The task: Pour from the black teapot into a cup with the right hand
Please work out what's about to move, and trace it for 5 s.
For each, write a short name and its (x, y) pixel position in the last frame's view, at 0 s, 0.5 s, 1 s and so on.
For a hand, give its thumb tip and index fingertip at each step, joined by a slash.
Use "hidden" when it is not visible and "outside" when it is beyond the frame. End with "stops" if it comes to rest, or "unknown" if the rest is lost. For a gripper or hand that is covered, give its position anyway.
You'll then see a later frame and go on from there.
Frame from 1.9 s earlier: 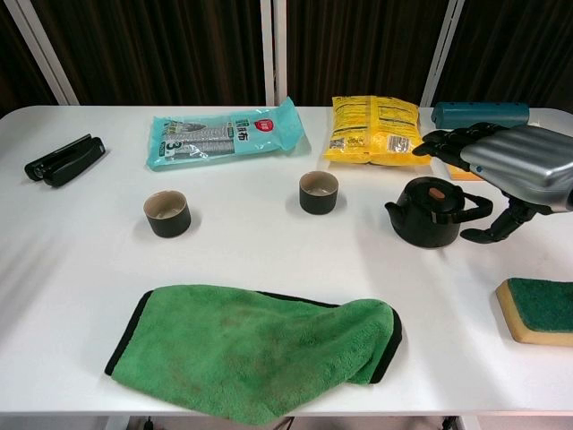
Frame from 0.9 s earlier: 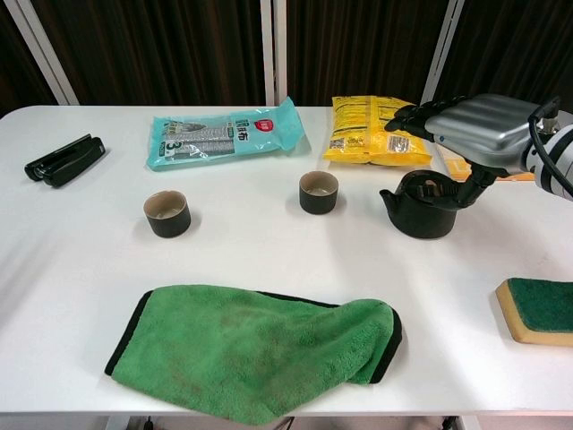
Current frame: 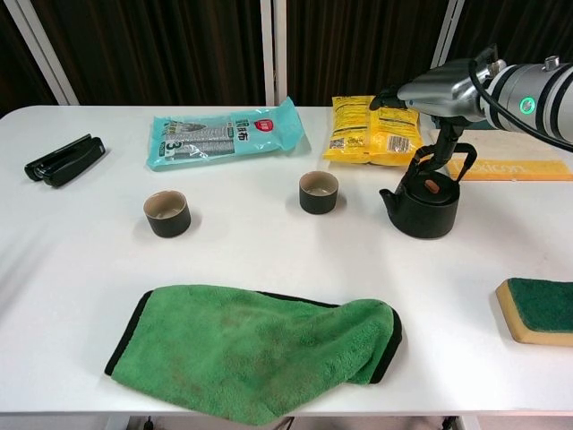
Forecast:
right robot hand: (418, 168)/(371, 108) (421, 169)/(373, 111) (447, 178)/(394, 117) (423, 174)/(408, 114) (431, 184)/(409, 125) (424, 184)/(403, 130) (419, 180)/(403, 139) (421, 185)/(410, 152) (420, 188)/(414, 163) (416, 190)/(415, 169) (413, 191)/(416, 170)

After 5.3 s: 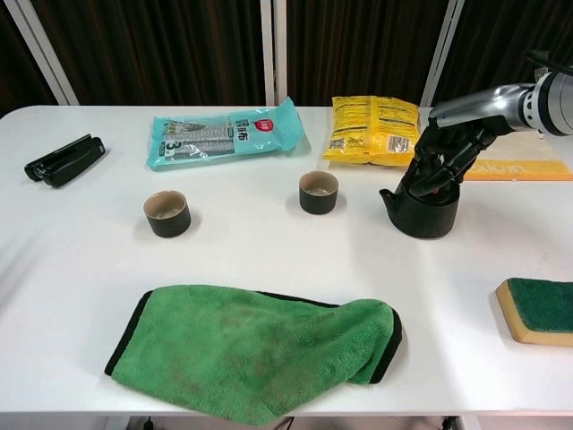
black teapot: (425, 199) (426, 201) (428, 210) (429, 209) (432, 199) (435, 191) (438, 188) (436, 179) (436, 172) (440, 168) (442, 168)
right robot hand: (411, 191)/(417, 170) (405, 187)/(420, 168) (400, 178)/(418, 161) (399, 174)/(420, 157) (401, 167)/(423, 151) (405, 167)/(427, 149) (407, 165)/(429, 146) (404, 155)/(428, 137) (405, 143)/(429, 127) (410, 133)/(434, 121) (418, 129)/(436, 120)

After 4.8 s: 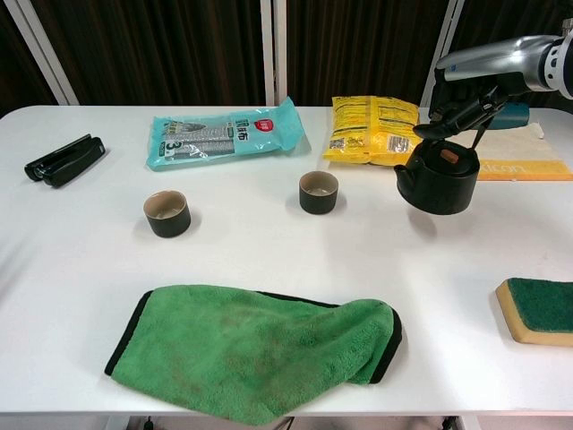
black teapot: (441, 168) (445, 165) (450, 163) (444, 159) (423, 151) (397, 147) (378, 144) (365, 141) (360, 138) (358, 137) (355, 138)
right robot hand: (414, 130)/(435, 120) (423, 129)/(437, 120) (427, 131)/(438, 120) (419, 130)/(430, 119) (397, 123)/(409, 113) (370, 123)/(381, 112) (349, 126)/(360, 114) (335, 128)/(344, 117) (328, 130)/(337, 119) (325, 133)/(333, 122) (322, 135)/(330, 124)

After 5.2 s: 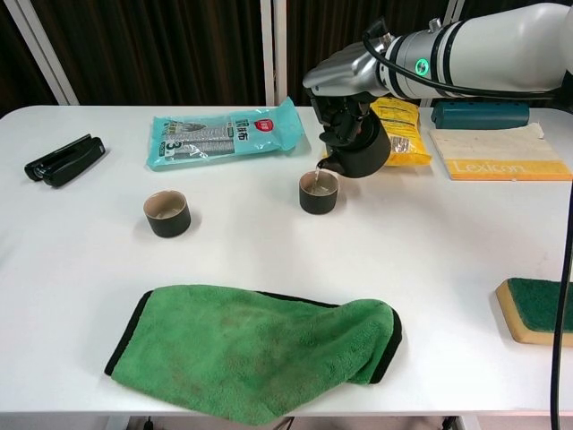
black teapot: (354, 138) (357, 136) (358, 133) (356, 134) (356, 132) (358, 132) (358, 131) (356, 133) (353, 135) (354, 128) (396, 143)
right robot hand: (321, 136)/(329, 125) (323, 135)/(331, 124) (324, 133)/(332, 122) (322, 134)/(330, 123) (322, 133)/(330, 122) (323, 134)/(331, 122) (323, 134)/(331, 123) (322, 136)/(330, 124) (319, 133)/(327, 122) (325, 115)/(334, 103) (374, 121)/(386, 110)

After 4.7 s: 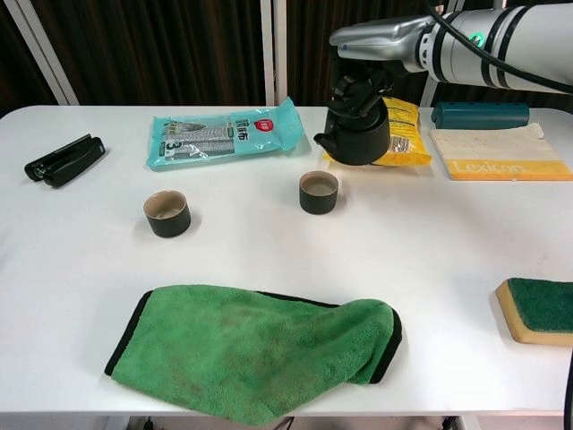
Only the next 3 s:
black teapot: (355, 124) (423, 156) (457, 185) (464, 195) stops
right robot hand: (329, 105)/(338, 93) (404, 132)/(418, 121) (442, 159)/(459, 148) (449, 176)/(465, 161) (449, 184)/(465, 163) (443, 199)/(459, 165) (448, 196)/(441, 155)

